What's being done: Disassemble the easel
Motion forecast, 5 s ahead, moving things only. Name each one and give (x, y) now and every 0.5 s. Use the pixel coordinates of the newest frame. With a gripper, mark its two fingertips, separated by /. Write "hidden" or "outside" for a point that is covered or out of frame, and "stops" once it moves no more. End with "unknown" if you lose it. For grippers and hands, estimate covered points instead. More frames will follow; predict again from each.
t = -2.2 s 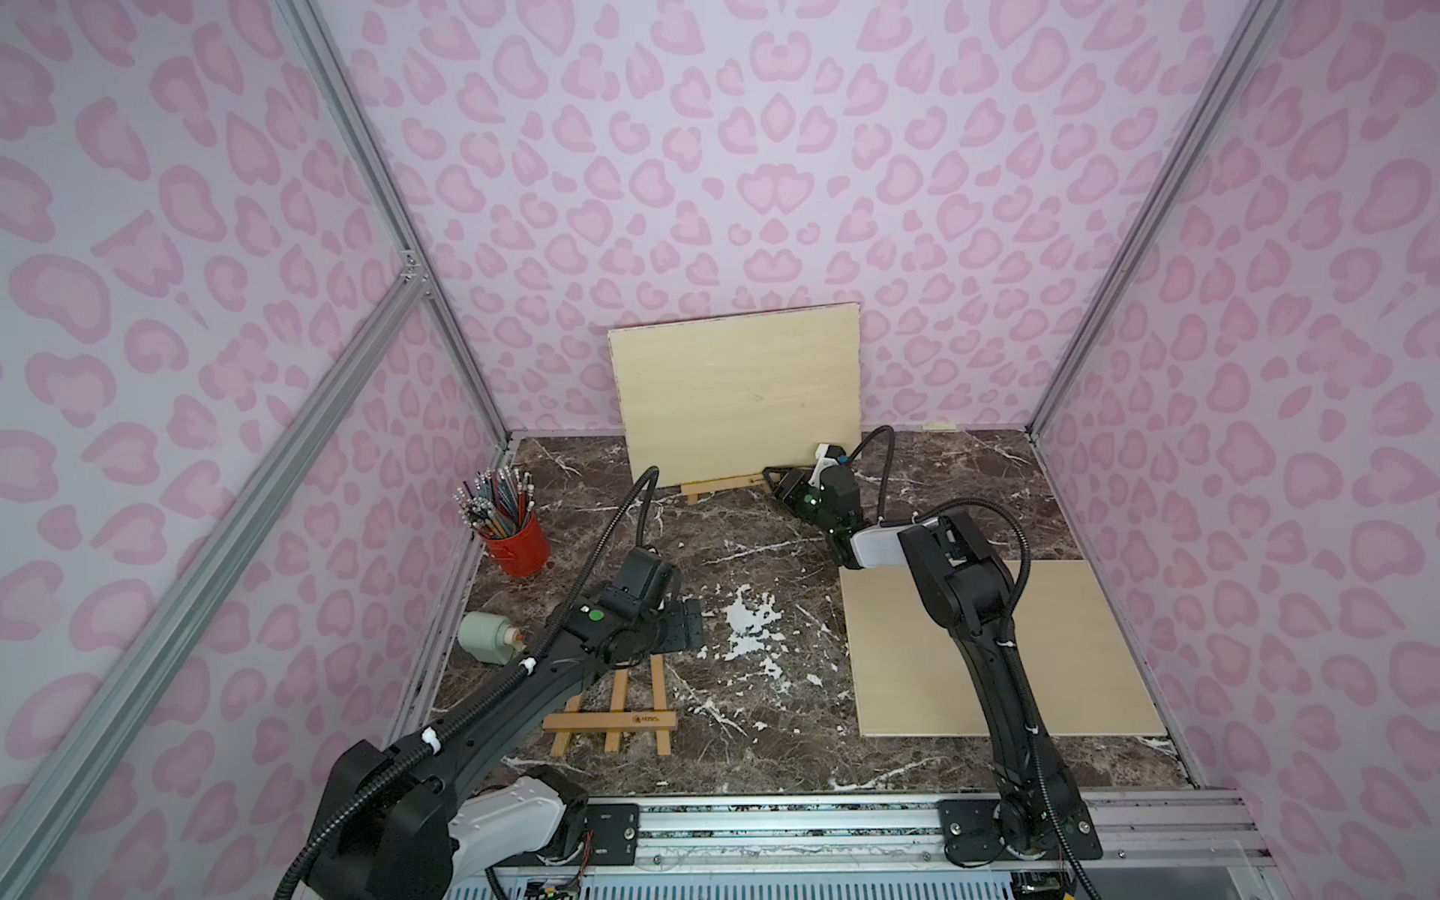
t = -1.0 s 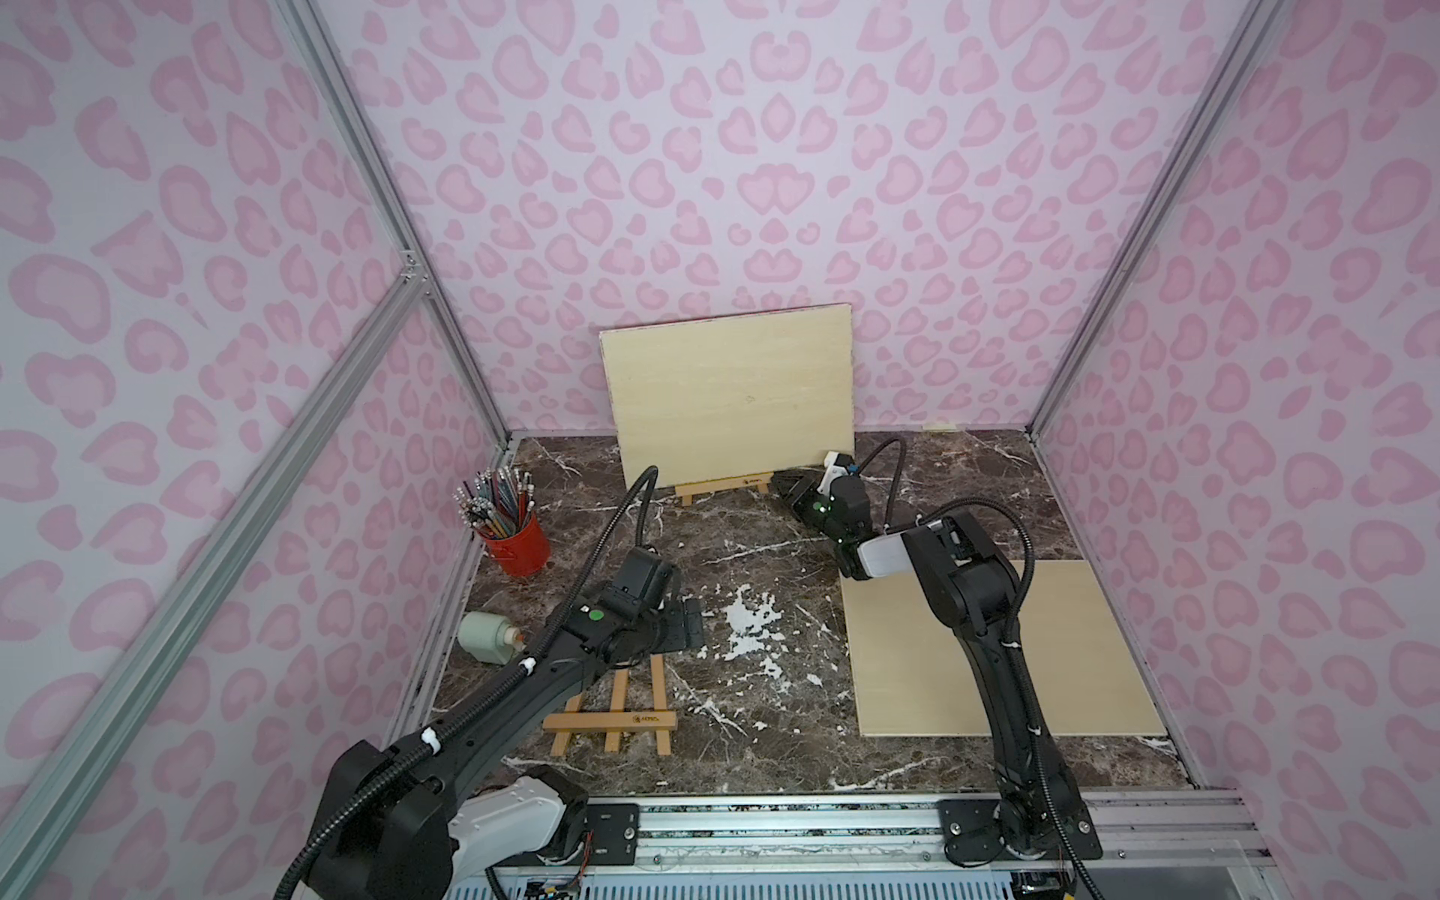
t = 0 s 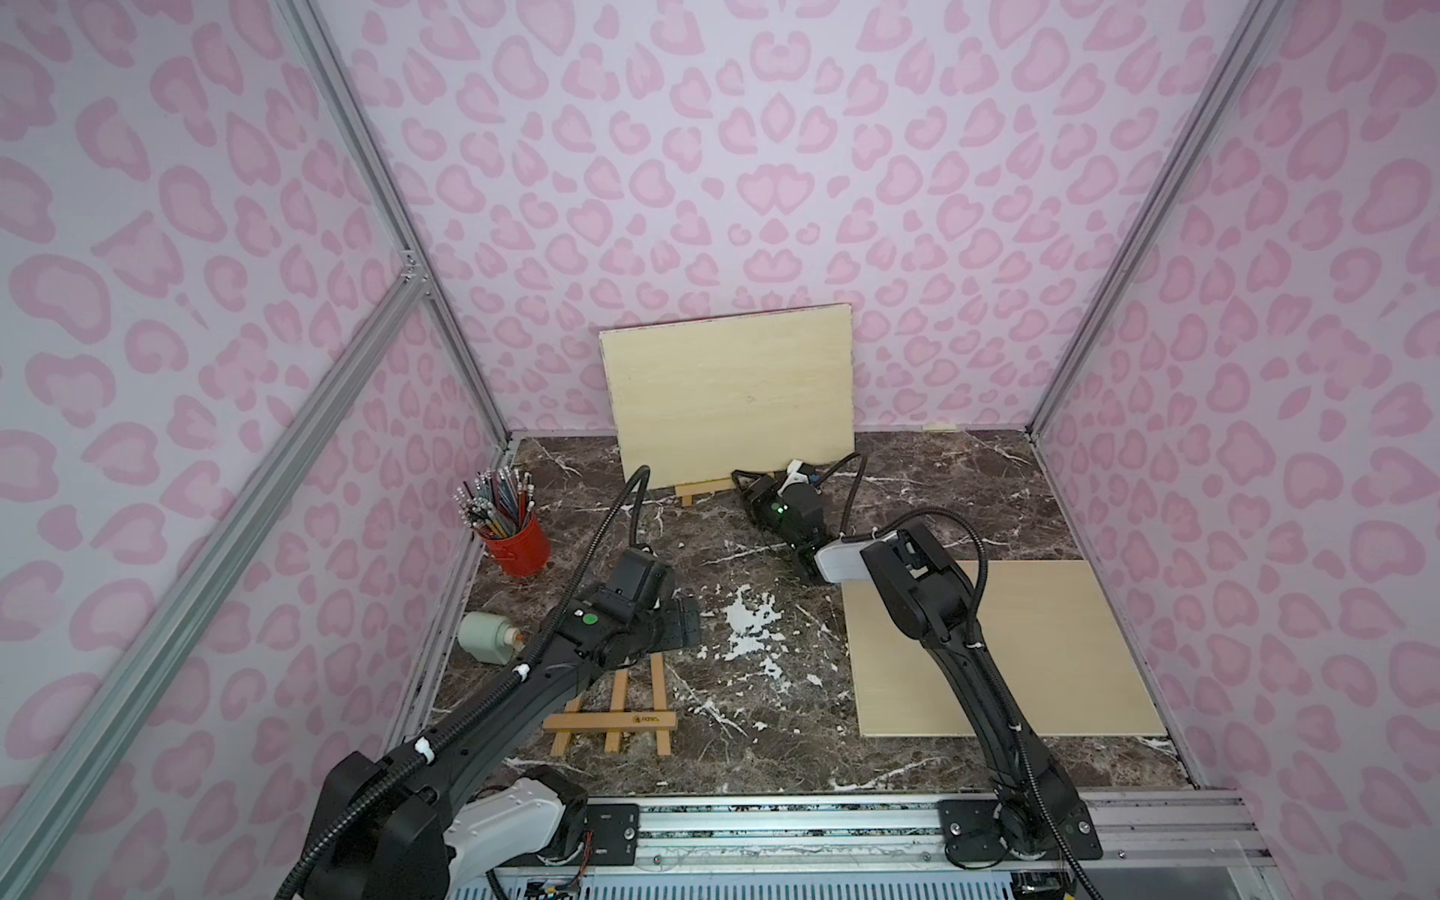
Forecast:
light plywood board: (734, 396) (732, 402) (753, 419) (773, 445) (788, 465) (791, 468) (784, 457) stops
small wooden easel: (722, 436) (722, 433) (740, 448) (760, 477) (773, 496) stops
robot's left gripper: (643, 629)/(697, 620) (640, 629)/(695, 619) (639, 628)/(694, 619) (638, 621)/(693, 610) (619, 611)/(677, 600) (613, 553)/(668, 546) (615, 483)/(662, 485) (616, 442)/(653, 452) (641, 428)/(660, 436) (662, 433)/(673, 439) (668, 430)/(671, 432)
robot's right gripper: (735, 470)/(739, 484) (739, 468)/(740, 473) (758, 486)/(759, 492) (777, 521)/(778, 528) (794, 544)/(794, 551) (803, 547)/(807, 561) (804, 552)/(810, 567) (811, 565)/(818, 579) (818, 553)/(827, 563) (823, 549)/(832, 558) (832, 549)/(840, 558)

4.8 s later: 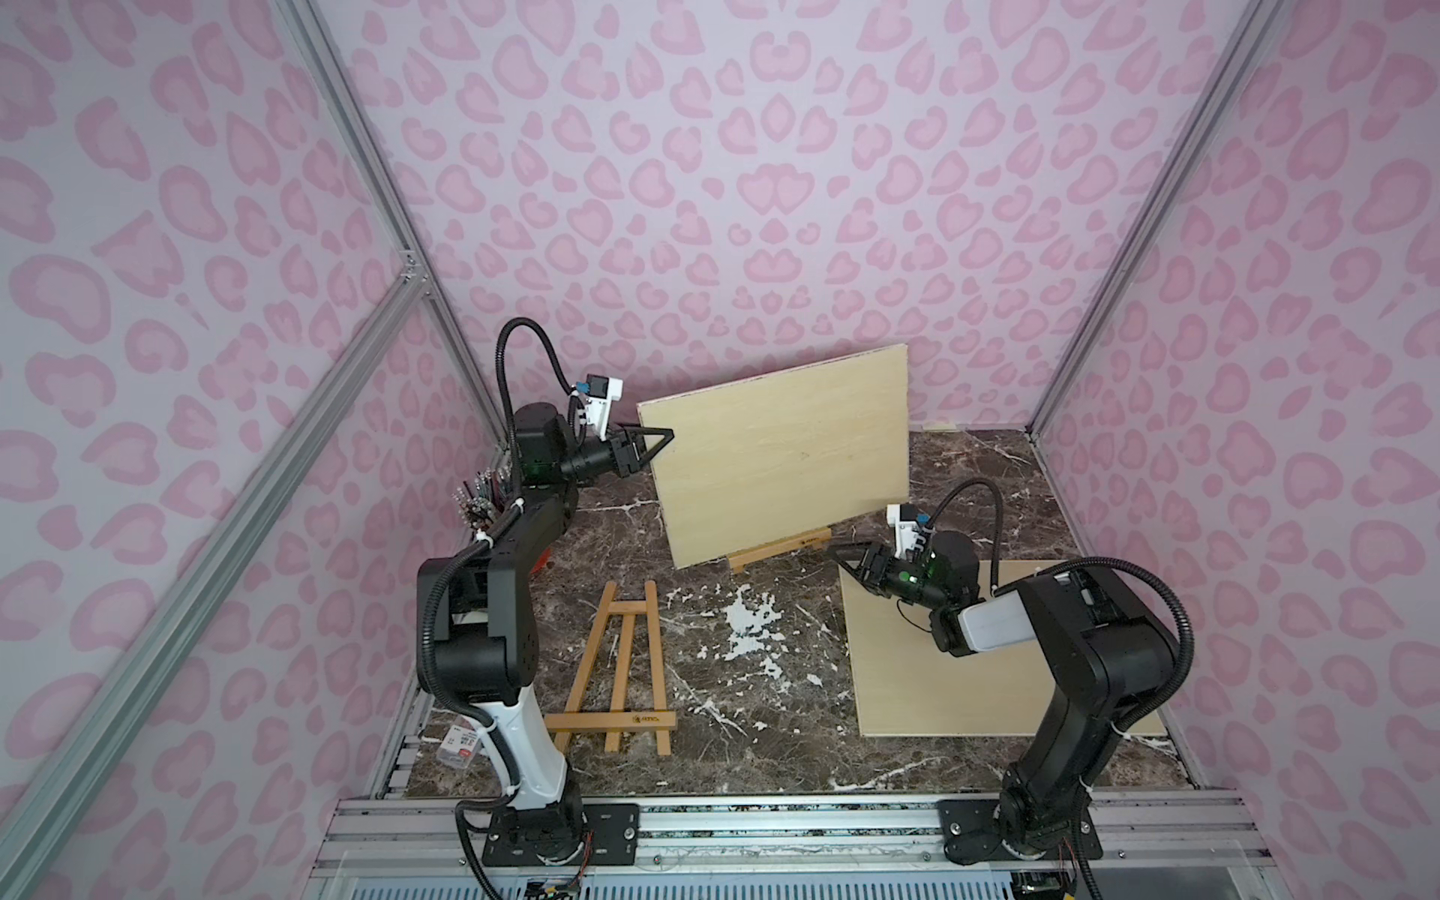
light plywood board: (783, 454) (782, 452) (781, 450) (781, 448) (781, 448) (797, 449) (840, 488) (882, 530) (892, 558) stops
robot's left gripper: (665, 430)/(672, 434) (671, 432)/(673, 433) (676, 432)/(677, 434) (678, 432)/(679, 434) (679, 430)/(680, 431) (687, 425)/(689, 426) (723, 474)/(725, 475) (752, 537)/(754, 539) (771, 568)/(773, 569) stops
robot's right gripper: (830, 548)/(838, 557) (839, 539)/(848, 549) (856, 500)/(868, 517) (854, 477)/(862, 495) (861, 473)/(862, 488) (875, 469)/(876, 484) (911, 516)/(912, 533) (939, 568)/(943, 585) (939, 601)/(952, 626) (927, 615)/(946, 641) (966, 552)/(997, 579)

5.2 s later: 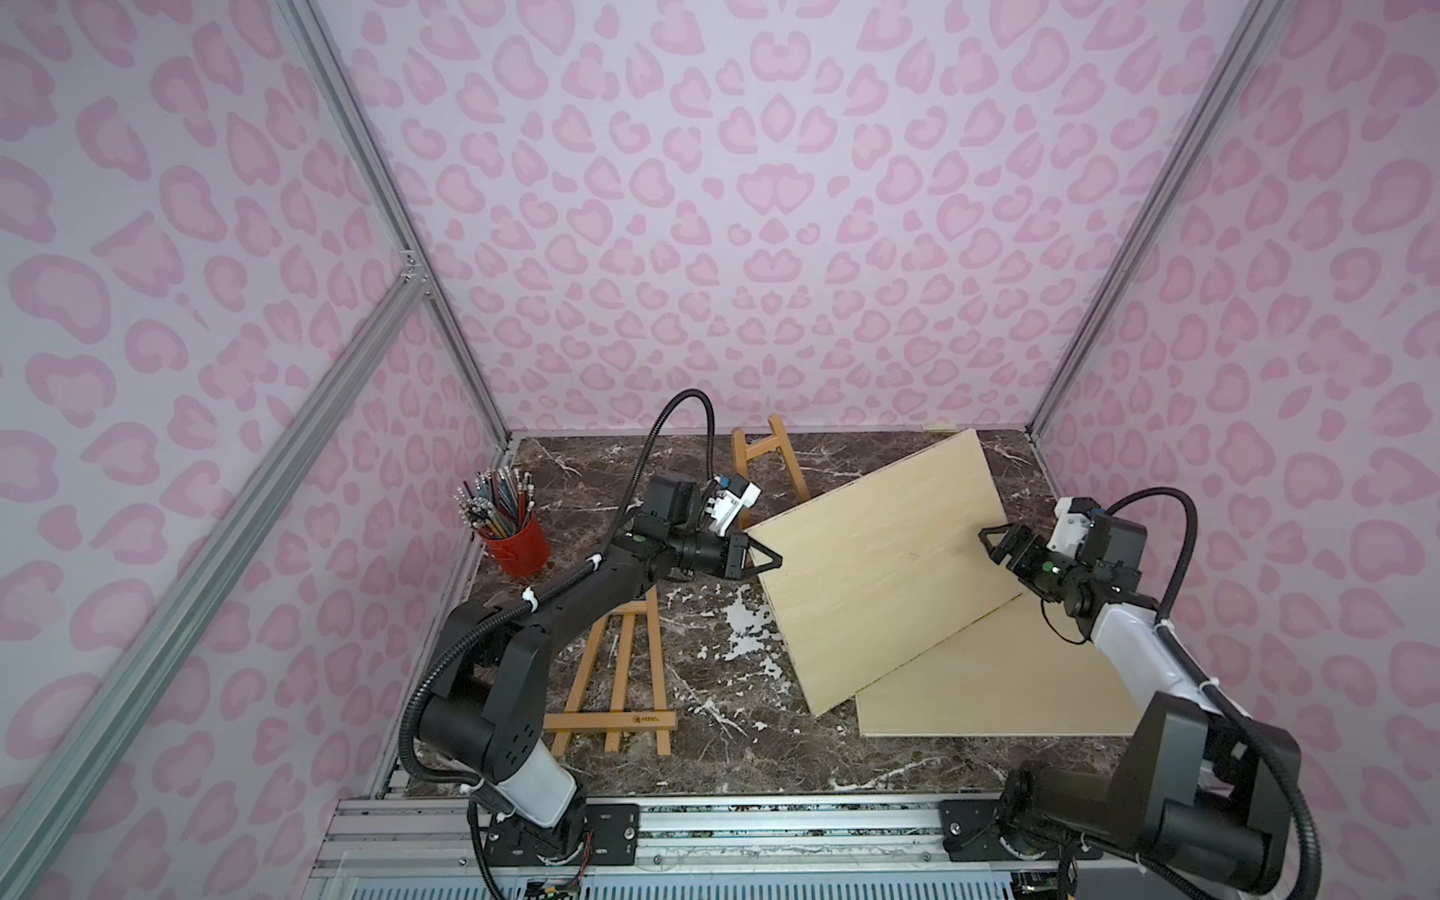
light plywood board: (891, 565) (891, 565) (891, 565) (892, 567) (898, 579) (918, 584) (935, 581) (942, 584) (948, 589) stops
robot's left gripper: (777, 562)/(780, 563) (777, 564)/(780, 564) (777, 569)/(779, 569) (778, 571)/(780, 571) (778, 581)/(780, 580) (798, 572)/(800, 572) (809, 574)/(812, 574) (818, 571)/(821, 571) (824, 569)/(828, 569) (829, 567)/(833, 567) (834, 565)/(838, 564)
robot's right gripper: (982, 532)/(1013, 558) (998, 482)/(1033, 501) (978, 489)/(1009, 501) (963, 505)/(991, 512) (965, 531)/(1001, 536) (977, 548)/(1015, 566) (957, 483)/(998, 495) (931, 452)/(975, 455) (929, 448)/(974, 449) (937, 460)/(980, 458) (945, 474)/(986, 473)

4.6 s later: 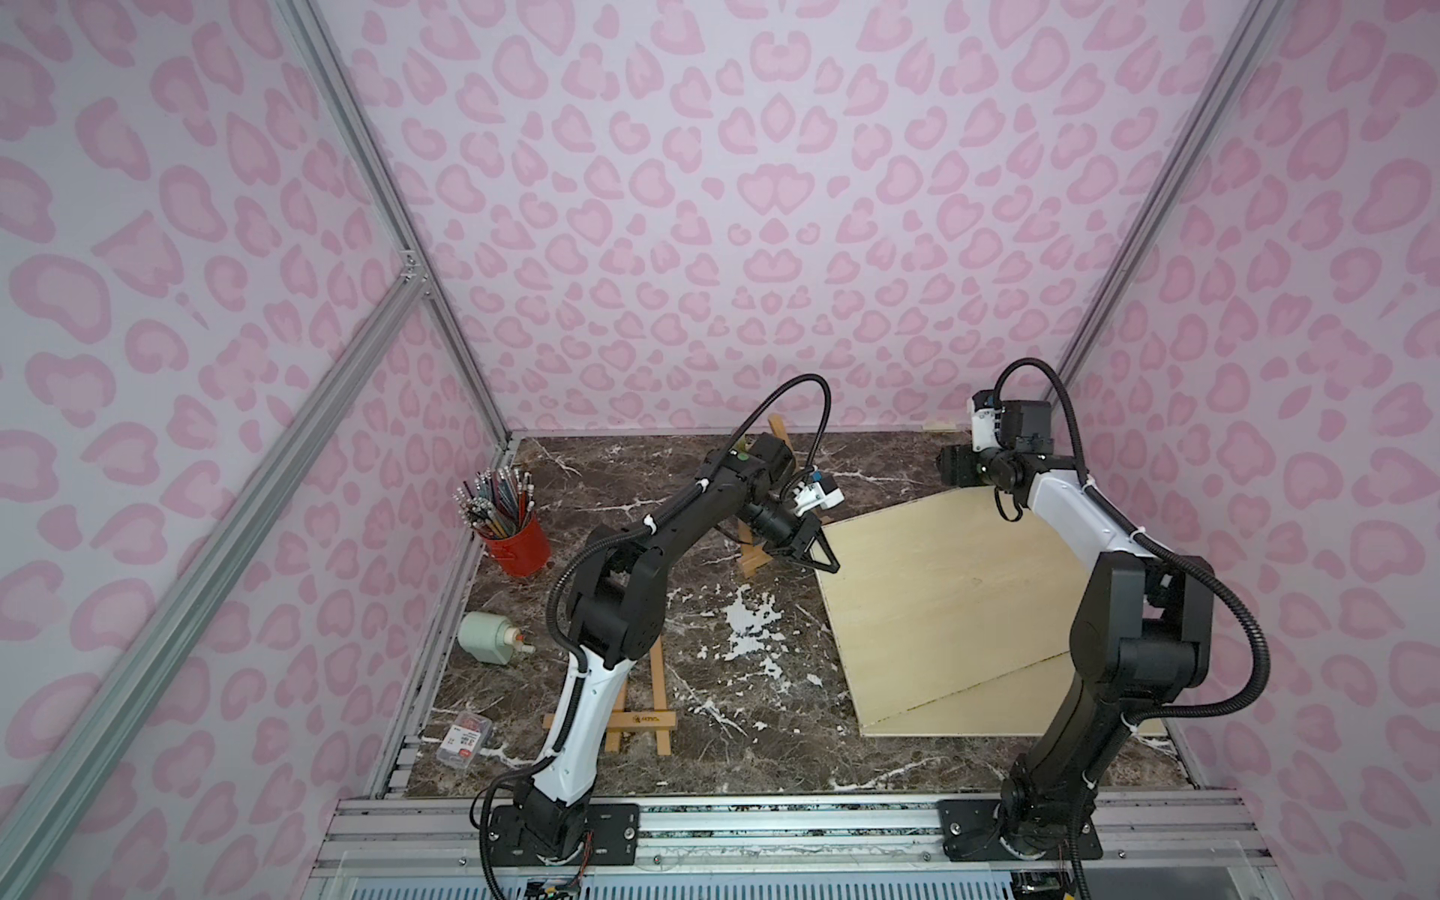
light plywood board: (954, 594) (957, 595) (961, 596) (964, 598) (966, 601) (969, 606) (976, 623) (978, 630) stops
robot's left gripper: (830, 567)/(834, 567) (835, 563)/(839, 563) (838, 562)/(843, 561) (841, 564)/(846, 563) (838, 566)/(844, 564) (839, 566)/(845, 564) (845, 586)/(853, 583) (846, 589)/(855, 585) (841, 586)/(853, 583) (807, 550)/(829, 554) (805, 592)/(832, 598)
robot's right gripper: (940, 465)/(982, 463) (945, 476)/(986, 474) (946, 481)/(987, 478) (943, 489)/(982, 486) (939, 497)/(978, 493) (938, 500)/(976, 497) (934, 522)/(970, 518) (929, 530)/(966, 526) (932, 530)/(971, 528) (935, 563)/(975, 564) (935, 564)/(979, 568)

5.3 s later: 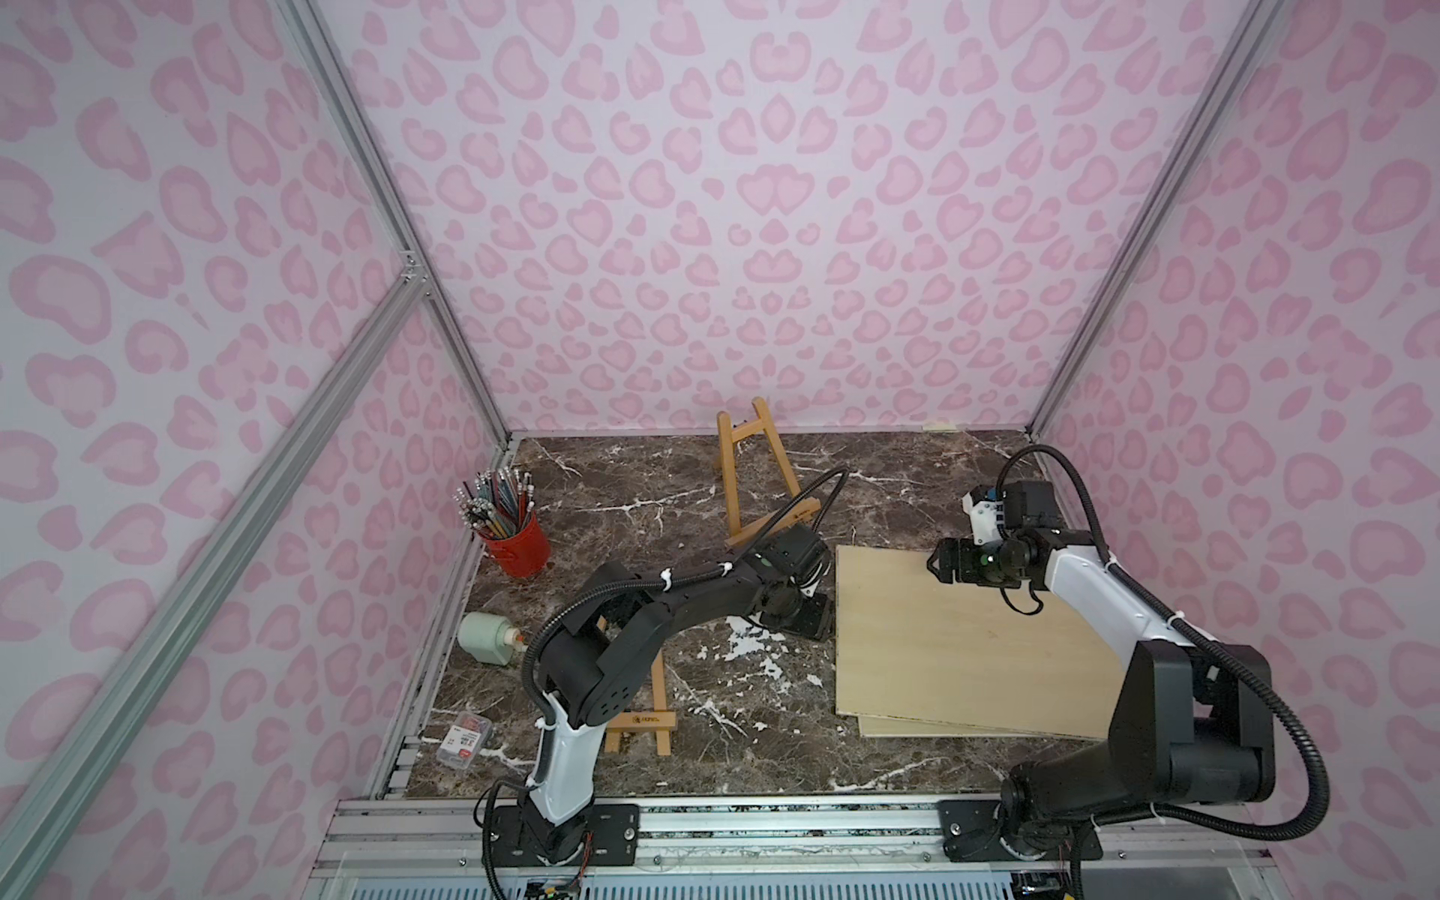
small wooden easel: (760, 479) (760, 479) (760, 479) (760, 479) (760, 479) (761, 479) (762, 477) (773, 488) (776, 512) (772, 544) (797, 604)
robot's left gripper: (805, 627)/(834, 634) (838, 665)/(867, 672) (856, 686)/(886, 693) (829, 665)/(864, 675) (740, 635)/(781, 642) (700, 619)/(741, 621) (678, 608)/(720, 606) (656, 579)/(697, 571) (667, 545)/(703, 532) (723, 564)/(745, 557) (758, 616)/(778, 610)
robot's right gripper: (930, 565)/(973, 569) (925, 565)/(968, 569) (923, 566)/(965, 570) (885, 561)/(925, 560) (797, 507)/(832, 496) (767, 471)/(794, 460) (771, 478)/(781, 472) (784, 476)/(791, 471) (782, 515)/(790, 509) (777, 539)/(784, 533) (807, 608)/(814, 604)

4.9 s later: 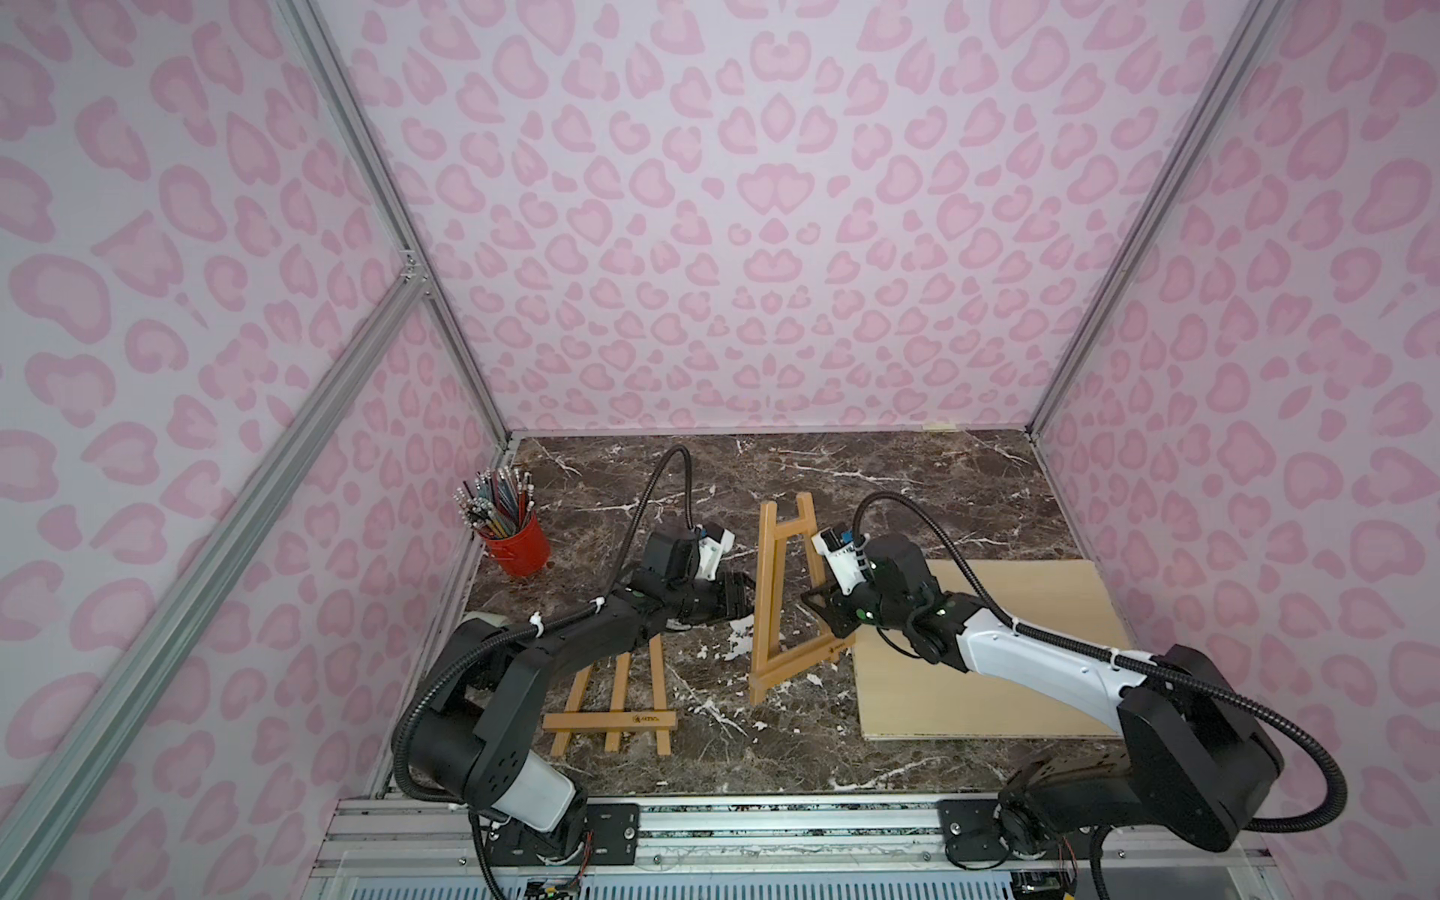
small wooden easel: (796, 601) (802, 623) (785, 644) (756, 648) (745, 657) stops
robot's left gripper: (752, 605)/(772, 599) (760, 635)/(782, 631) (693, 614)/(731, 610) (651, 613)/(695, 607) (638, 616)/(684, 610) (599, 606)/(657, 599) (570, 573)/(632, 574) (558, 565)/(616, 564) (567, 561)/(623, 561) stops
robot's right gripper: (802, 597)/(809, 592) (815, 627)/(823, 623) (801, 642)/(809, 638) (770, 650)/(778, 647) (767, 650)/(782, 644) (792, 612)/(827, 602) (888, 546)/(942, 543) (950, 544)/(1006, 549) (952, 544)/(1008, 546) (946, 544)/(1003, 542) (939, 548)/(994, 546)

